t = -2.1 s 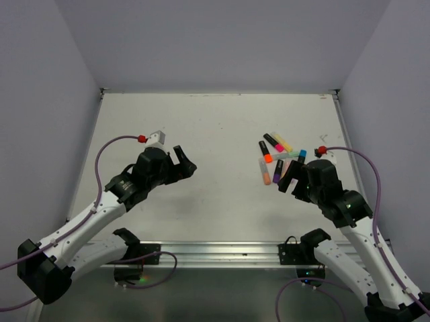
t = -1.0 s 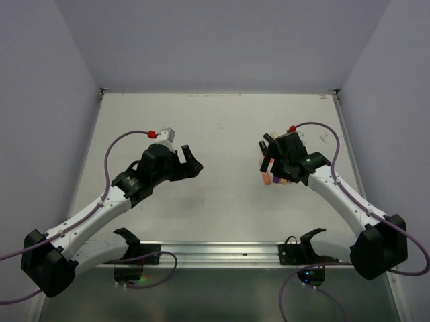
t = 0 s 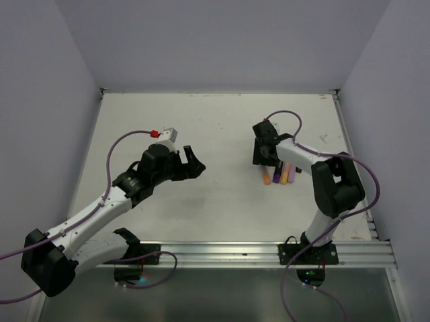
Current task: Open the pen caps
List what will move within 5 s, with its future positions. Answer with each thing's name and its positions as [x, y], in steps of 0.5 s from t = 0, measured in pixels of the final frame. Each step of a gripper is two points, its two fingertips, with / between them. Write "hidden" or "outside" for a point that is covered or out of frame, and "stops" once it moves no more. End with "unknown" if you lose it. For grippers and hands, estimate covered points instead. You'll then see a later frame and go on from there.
translucent grey highlighter body with peach tip: [263, 168] [264, 168] [251, 167] [229, 165] [222, 172] [220, 172] [219, 172] [224, 174] [227, 176] [224, 177] [226, 162]
peach pen cap: [267, 179] [264, 179] [250, 179] [230, 178] [221, 185] [218, 186] [217, 186] [219, 188] [221, 191] [219, 192] [216, 190]
robot's left gripper: [185, 169]/[204, 167] [185, 169]/[204, 167] [187, 175]/[205, 174] [206, 181]/[217, 183] [211, 183]/[220, 183] [214, 183]/[221, 184] [217, 184]/[220, 184] [222, 184]/[223, 185] [224, 190]/[225, 191] [223, 191]/[223, 192] [220, 187]/[220, 188]
robot's right gripper: [258, 163]/[268, 164] [259, 165]/[266, 166] [254, 166]/[259, 166] [226, 161]/[230, 162] [219, 167]/[224, 168] [216, 168]/[221, 169] [215, 167]/[220, 169] [212, 169]/[226, 170] [213, 171]/[215, 170] [211, 172]/[213, 171] [214, 155]/[216, 155]

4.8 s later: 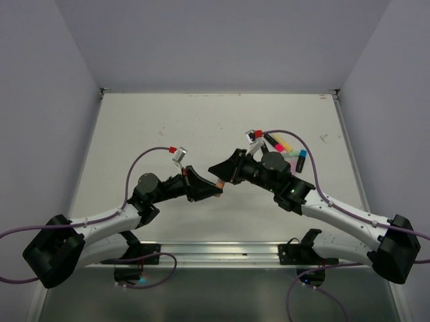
translucent grey highlighter body with peach tip: [224, 176] [232, 134] [217, 150] [194, 146] [188, 142] stops
peach pen cap: [218, 191] [212, 188] hidden hidden hidden hidden [160, 148] hidden [160, 148] stops
robot's left gripper: [222, 188]/[222, 189] [215, 185]/[215, 185] [167, 151]/[170, 150] [153, 153]/[155, 153] [158, 147]/[160, 147] [157, 147]/[163, 145] [153, 141]/[166, 138] [175, 142]/[188, 139] [195, 164]/[207, 165] [196, 176]/[207, 177] [193, 175]/[204, 176]
robot's right gripper: [211, 168]/[213, 167] [220, 123]/[222, 123] [210, 147]/[212, 147] [186, 144]/[188, 144] [183, 138]/[186, 138] [180, 136]/[190, 136] [191, 130]/[205, 129] [254, 138]/[266, 138] [260, 146]/[272, 147] [260, 149]/[267, 150] [259, 150]/[264, 150]

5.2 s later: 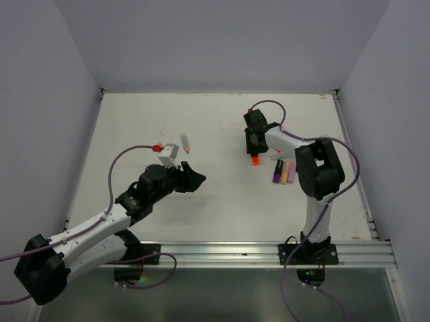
black highlighter body with orange tip: [254, 151] [240, 149] [226, 152] [217, 155] [215, 158] [215, 158] [214, 157] [212, 146] [211, 134] [211, 129] [203, 139]
bright orange pen cap: [255, 161] [242, 160] [227, 164] [218, 167] [216, 170] [214, 169] [212, 169] [210, 172] [209, 175] hidden hidden
robot's left gripper: [195, 175]/[205, 176] [203, 173]/[212, 175] [211, 170]/[220, 172] [212, 171]/[220, 172] [214, 171]/[221, 172] [216, 171]/[220, 171] [216, 171]/[217, 171] [212, 171]/[213, 171] [212, 176]/[213, 176] [167, 150]/[169, 149] [150, 162]/[151, 161]
robot's right gripper: [252, 152]/[257, 151] [242, 138]/[248, 139] [216, 157]/[221, 158] [214, 155]/[219, 156] [212, 159]/[217, 159] [212, 158]/[217, 159] [211, 158]/[216, 159] [207, 157]/[212, 157] [222, 116]/[226, 118] [209, 131]/[214, 132] [199, 136]/[204, 135]

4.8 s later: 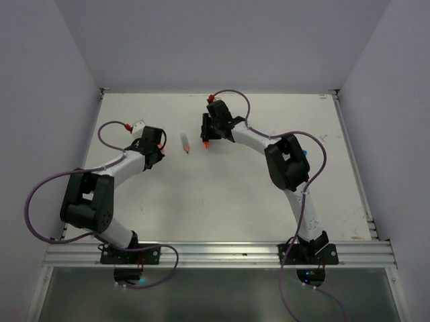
black highlighter body with orange tip: [206, 138] [199, 140] [194, 140] stops
black highlighter body with pink tip: hidden hidden [271, 141] hidden [271, 141] [271, 141] [271, 141] [266, 142] [256, 148] [213, 149] [210, 147]
pink pen cap: hidden hidden hidden hidden [279, 148] [279, 148] [278, 149] [267, 151] [256, 158] [214, 161] [210, 159]
robot's left gripper: [153, 158]/[154, 157] [147, 159]/[148, 158] [147, 155]/[153, 152] [141, 148]/[153, 141] [155, 151]/[168, 144] [169, 153]/[183, 148] [169, 156]/[182, 150] [169, 156]/[183, 151] [189, 157]/[199, 156] [202, 156]/[213, 155] [203, 159]/[214, 158]
robot's right gripper: [202, 136]/[207, 136] [196, 138]/[200, 137] [192, 138]/[198, 138] [196, 135]/[209, 134] [257, 120]/[271, 121] [261, 134]/[274, 134] [263, 138]/[275, 138] [265, 140]/[268, 140] [253, 145]/[257, 145] [210, 144]/[215, 145] [207, 142]/[211, 143]

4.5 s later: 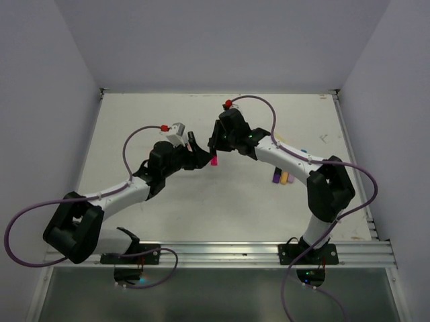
black highlighter body with pink tip: [213, 149] [210, 147] [208, 145] [206, 145] [204, 145] [199, 138] [196, 131] [198, 130] [203, 133] [207, 135] [207, 137]
pink pen cap: [214, 161] [210, 159] [207, 157] [206, 156] [204, 157] [198, 150] hidden hidden hidden hidden hidden
robot's left gripper: [202, 156]/[213, 155] [203, 159]/[214, 158] [209, 157]/[211, 157] [209, 157]/[211, 157] [208, 158]/[209, 158] [203, 155]/[205, 155] [198, 145]/[200, 145] [204, 166]/[206, 167] [177, 154]/[179, 154] [139, 164]/[141, 163] [140, 165]/[142, 164]
robot's right gripper: [210, 144]/[215, 145] [207, 142]/[211, 143] [205, 139]/[209, 141] [203, 140]/[209, 141] [201, 145]/[204, 146] [197, 139]/[201, 140] [192, 130]/[197, 132] [216, 101]/[220, 104] [214, 102]/[218, 104] [205, 131]/[209, 131] [203, 131]/[207, 131]

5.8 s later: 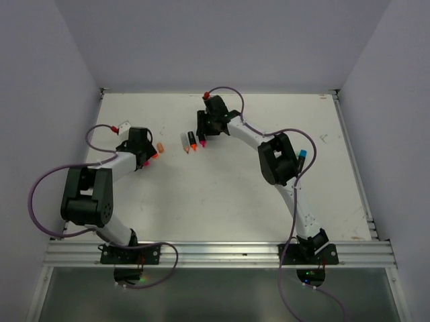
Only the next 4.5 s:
yellow highlighter: hidden hidden hidden [282, 142] [278, 141] [249, 131] [236, 135] [225, 139] [215, 143] [214, 143]
robot's left gripper: [135, 160]/[148, 151] [136, 131]/[155, 120] [175, 144]/[195, 141] [182, 146]/[202, 145] [186, 145]/[204, 145] [201, 150]/[216, 153] [212, 154]/[226, 157] [216, 156]/[227, 158] [217, 156]/[220, 157] [219, 157]/[222, 157]
robot's right gripper: [198, 134]/[206, 134] [218, 123]/[231, 123] [268, 126]/[281, 128] [273, 137]/[284, 139] [278, 139]/[279, 139] [246, 126]/[249, 127] [217, 142]/[220, 143] [214, 141]/[217, 142] [211, 140]/[216, 141] [209, 143]/[213, 144]

